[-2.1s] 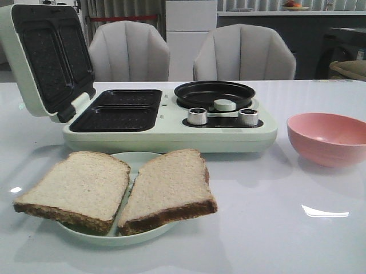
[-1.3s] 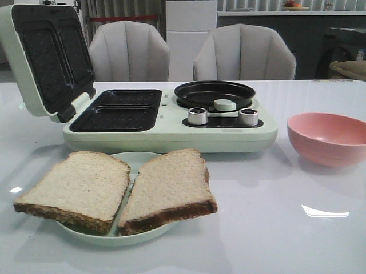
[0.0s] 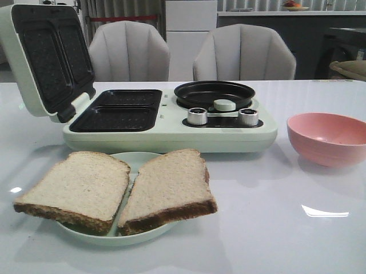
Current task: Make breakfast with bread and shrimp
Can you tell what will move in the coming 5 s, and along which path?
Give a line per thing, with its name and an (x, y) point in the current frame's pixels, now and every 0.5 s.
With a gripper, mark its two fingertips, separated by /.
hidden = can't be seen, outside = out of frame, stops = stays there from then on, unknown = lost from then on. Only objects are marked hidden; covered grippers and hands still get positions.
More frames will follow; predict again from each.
robot's left gripper: outside outside outside outside outside outside outside (8, 191)/outside (15, 193)/outside (36, 186)/(19, 238) (33, 185)/(17, 233)

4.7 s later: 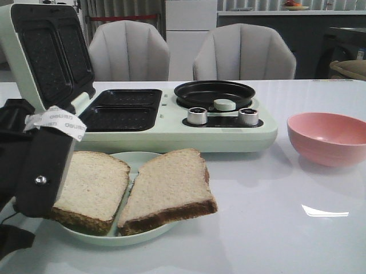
bread slice: (77, 191) (82, 188) (82, 174) (93, 157) (102, 132) (119, 55) (116, 17) (129, 27) (134, 45) (131, 66) (128, 83)
robot's left gripper: (37, 184)/(20, 236) (40, 185)/(24, 229) (32, 190)/(25, 213) (37, 166)/(34, 179) (33, 126)/(31, 139) (68, 56)/(69, 68) (59, 1)/(62, 12) (92, 27)/(94, 36) (91, 39)/(93, 47) (94, 71)/(95, 78) (93, 90)/(95, 97)

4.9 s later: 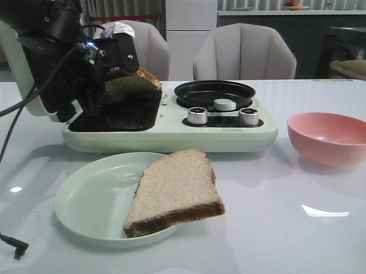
bread slice: (129, 82) (125, 86) (123, 91) (123, 96) (123, 99) stops
robot's left gripper: (95, 85)/(96, 92) (85, 95)/(87, 102) (87, 94)/(90, 102) (84, 84)/(93, 105) (83, 85)/(95, 106) (75, 68)/(95, 86) (58, 21)/(85, 36) outside outside outside outside

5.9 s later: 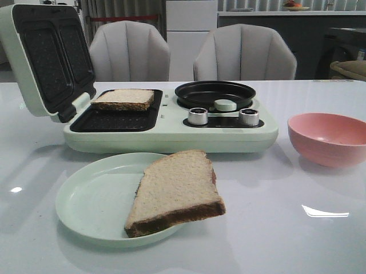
bread slice: (174, 194) (174, 194) (174, 194) (174, 194) (172, 194) (170, 194) (171, 189) (157, 129) (134, 59) (120, 77) (114, 98)
robot's right gripper: outside outside (352, 64)/outside (229, 126)/(269, 152) (191, 157)/(223, 184) (181, 160)/(207, 186) (182, 160)/(195, 174) (180, 90)/(192, 105) (148, 27)/(158, 44) (133, 52)/(143, 64) (119, 74)/(135, 88)

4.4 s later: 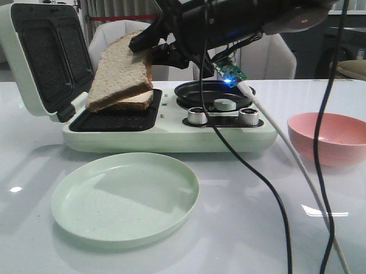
bread slice: (122, 71) (115, 93) (117, 101) (120, 106) stops
robot's right gripper: (133, 45)/(143, 58) (125, 73)/(136, 83) (111, 76)/(138, 94) (133, 56)/(162, 65) (179, 19)/(211, 19) outside outside outside outside stops

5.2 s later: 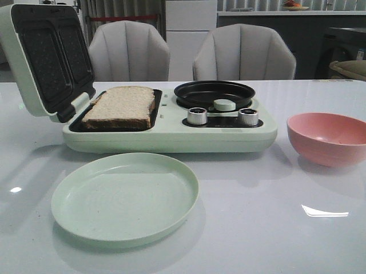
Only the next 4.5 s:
mint green sandwich maker lid: (48, 60) (48, 60) (48, 60) (48, 60) (48, 60) (48, 60) (54, 60) (61, 59) (88, 72) (113, 90)
robot's left gripper: outside outside outside outside outside outside outside/(4, 9) (23, 31)/(34, 14) (85, 31)/(96, 14) (115, 51)/(129, 41)

